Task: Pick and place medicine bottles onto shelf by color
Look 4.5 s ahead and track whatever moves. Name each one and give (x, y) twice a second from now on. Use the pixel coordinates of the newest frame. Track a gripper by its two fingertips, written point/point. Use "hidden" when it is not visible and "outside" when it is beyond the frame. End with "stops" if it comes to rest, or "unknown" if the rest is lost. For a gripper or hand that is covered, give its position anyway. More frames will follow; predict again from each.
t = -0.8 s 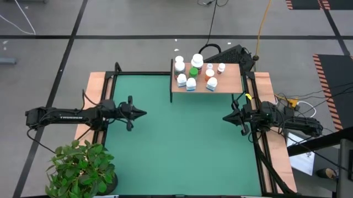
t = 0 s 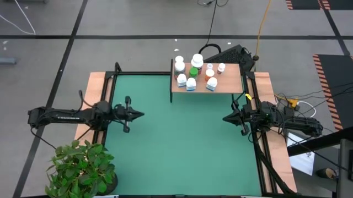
robot's left gripper: (145, 115)/(145, 115) (144, 111)/(144, 112) (142, 108)/(142, 109) (144, 122)/(144, 122) stops

